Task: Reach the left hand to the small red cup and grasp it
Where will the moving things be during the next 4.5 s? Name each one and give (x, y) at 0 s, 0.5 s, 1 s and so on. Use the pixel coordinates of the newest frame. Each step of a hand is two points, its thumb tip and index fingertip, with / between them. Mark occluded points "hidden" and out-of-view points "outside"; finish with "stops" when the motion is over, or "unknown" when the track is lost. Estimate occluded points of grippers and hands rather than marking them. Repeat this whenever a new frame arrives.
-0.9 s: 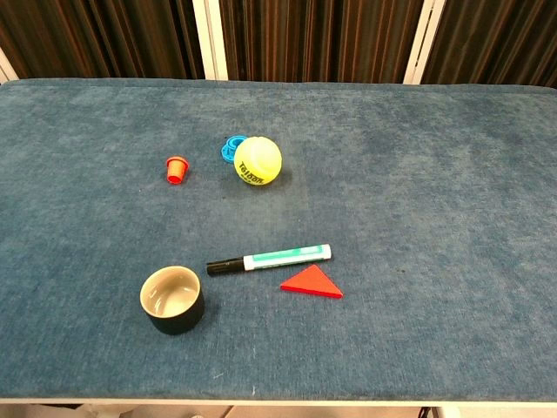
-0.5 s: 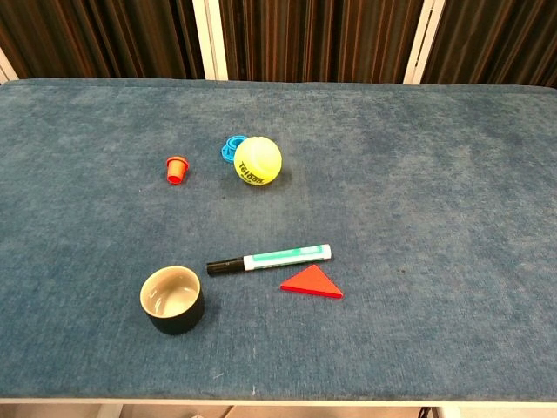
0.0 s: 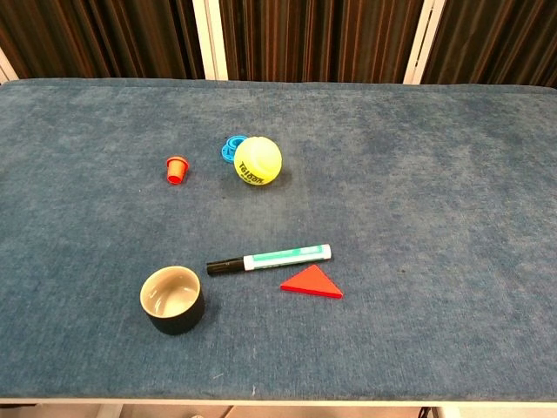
small red cup: (177, 170) (177, 170) (177, 170) (177, 170) (177, 170) (177, 170) (177, 169) (167, 163) (165, 119) (135, 2)
left robot hand: outside outside (94, 170)/(121, 106) (145, 187)/(167, 134) (164, 191)/(181, 149) (169, 185)/(180, 155) (176, 181)/(184, 160) (164, 174)/(171, 153) (160, 132)/(171, 109) (124, 7)/(139, 0)

